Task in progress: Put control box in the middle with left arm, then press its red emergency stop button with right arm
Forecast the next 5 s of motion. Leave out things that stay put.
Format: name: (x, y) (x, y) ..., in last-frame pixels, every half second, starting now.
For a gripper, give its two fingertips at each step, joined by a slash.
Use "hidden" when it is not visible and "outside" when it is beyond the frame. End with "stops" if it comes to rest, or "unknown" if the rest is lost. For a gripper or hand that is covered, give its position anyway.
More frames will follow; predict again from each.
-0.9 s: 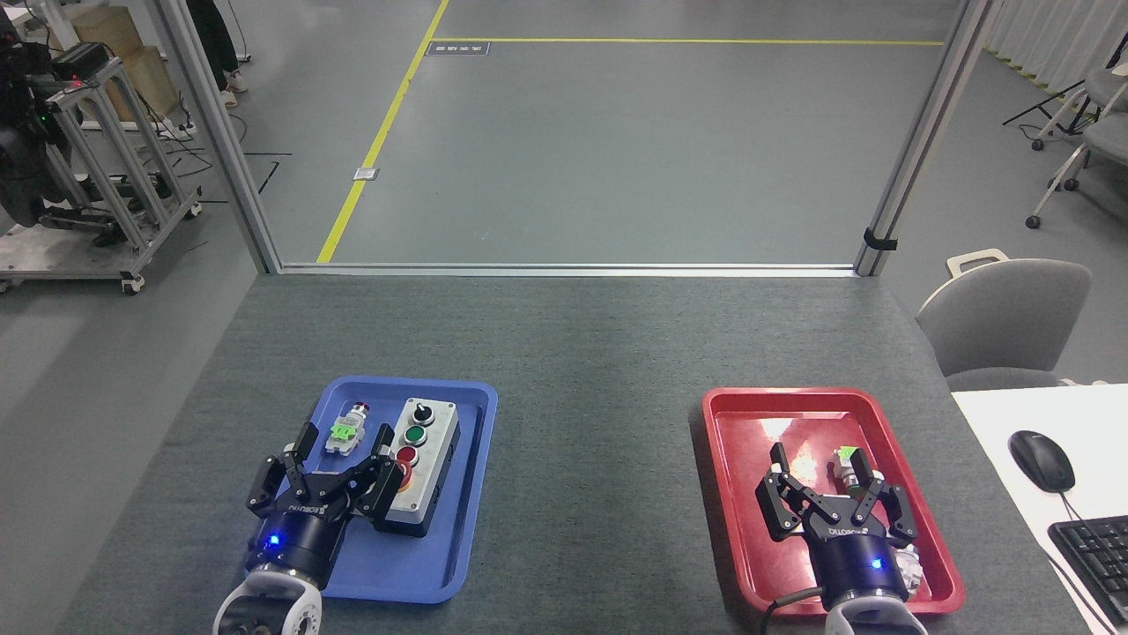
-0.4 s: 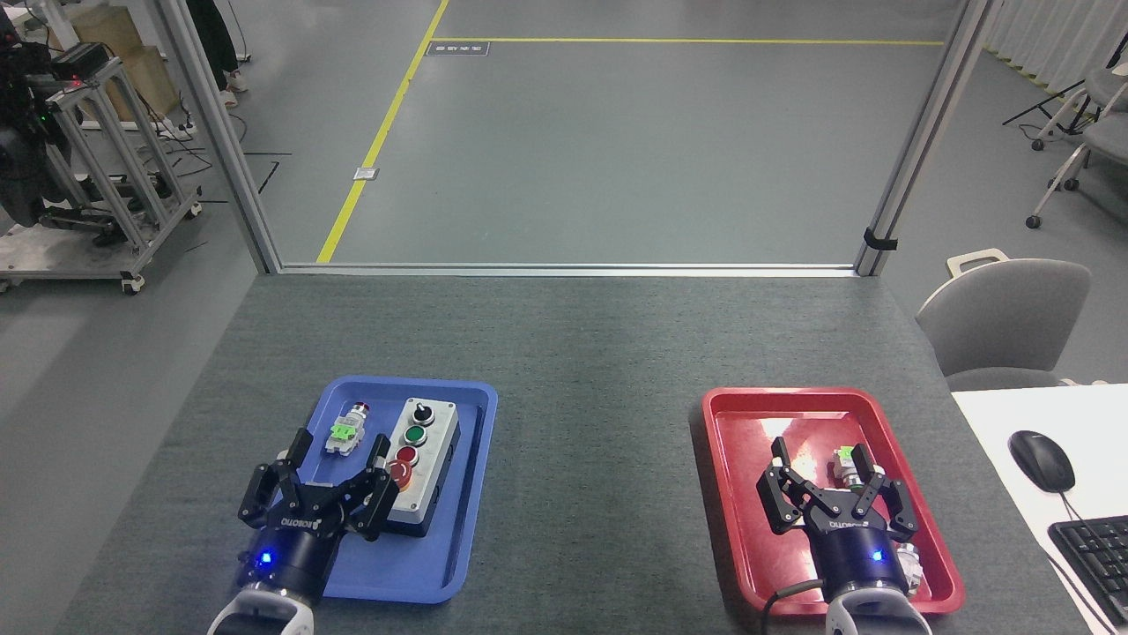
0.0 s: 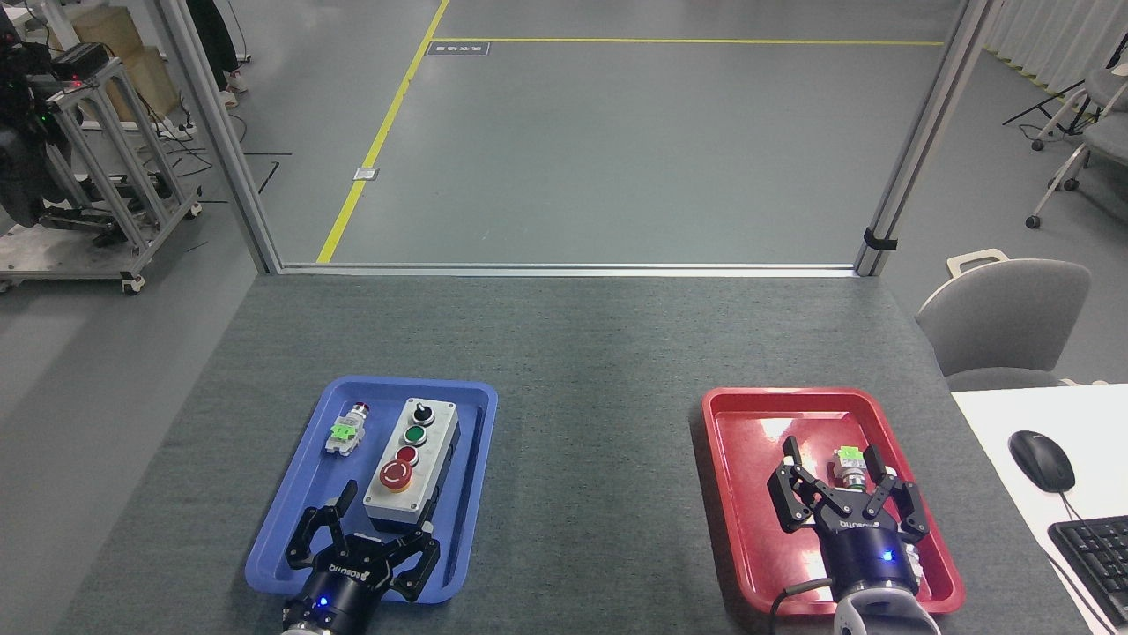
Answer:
grey control box with buttons: (412, 466) (412, 466) (412, 466) (415, 459) (418, 435) (496, 414) (588, 442) (612, 472) (602, 481) stops
robot's left gripper: (355, 481)/(425, 497) (362, 472)/(429, 484) (362, 467)/(427, 476) (368, 466)/(430, 472) (412, 457)/(412, 457) (453, 394)/(453, 394) (595, 463)/(595, 463) (586, 473)/(618, 487) (556, 476)/(618, 504) (398, 498)/(464, 525) (299, 393)/(371, 398)
robot's right gripper: (864, 443)/(789, 438) (865, 445)/(790, 439) (863, 438)/(789, 432) (860, 435)/(786, 428) (861, 434)/(787, 427) (864, 429)/(790, 422) (865, 427)/(791, 420) (870, 424)/(798, 415) (876, 425)/(803, 416) (831, 382)/(831, 382) (669, 394)/(669, 394)

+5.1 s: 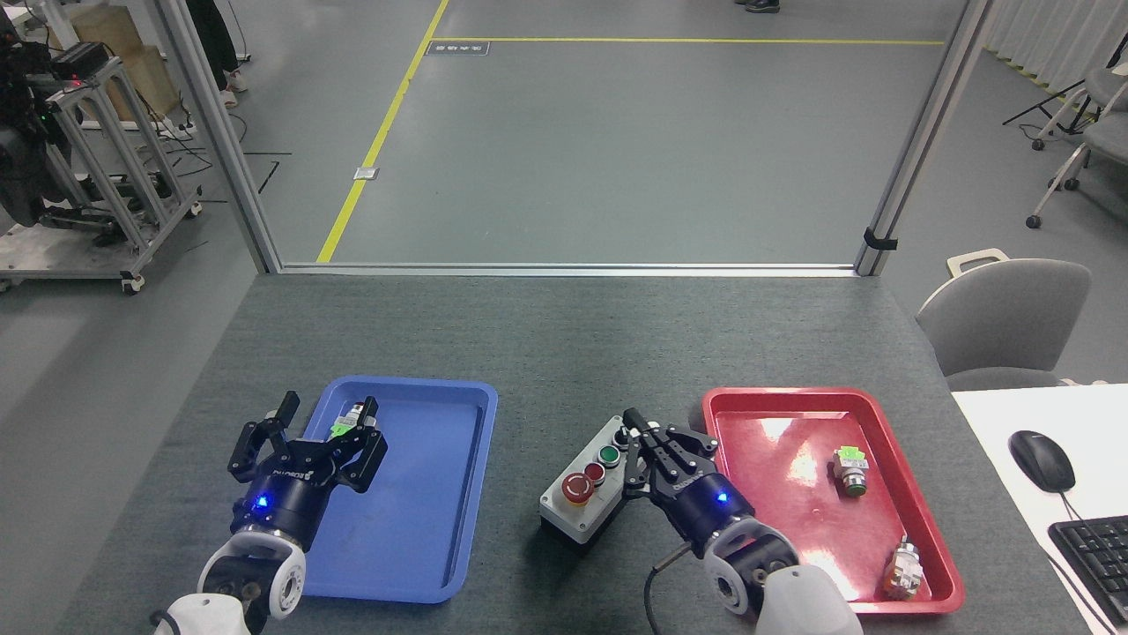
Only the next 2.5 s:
robot's left gripper: (294, 392)/(365, 395) (285, 382)/(354, 379) (287, 378)/(356, 375) (289, 377)/(358, 375) (324, 445)/(390, 441) (329, 458)/(395, 452)
robot's right gripper: (626, 413)/(626, 413) (570, 429)/(570, 429) (555, 460)/(555, 460) (570, 459)/(551, 471) (754, 346)/(692, 352) (846, 453)/(774, 450)

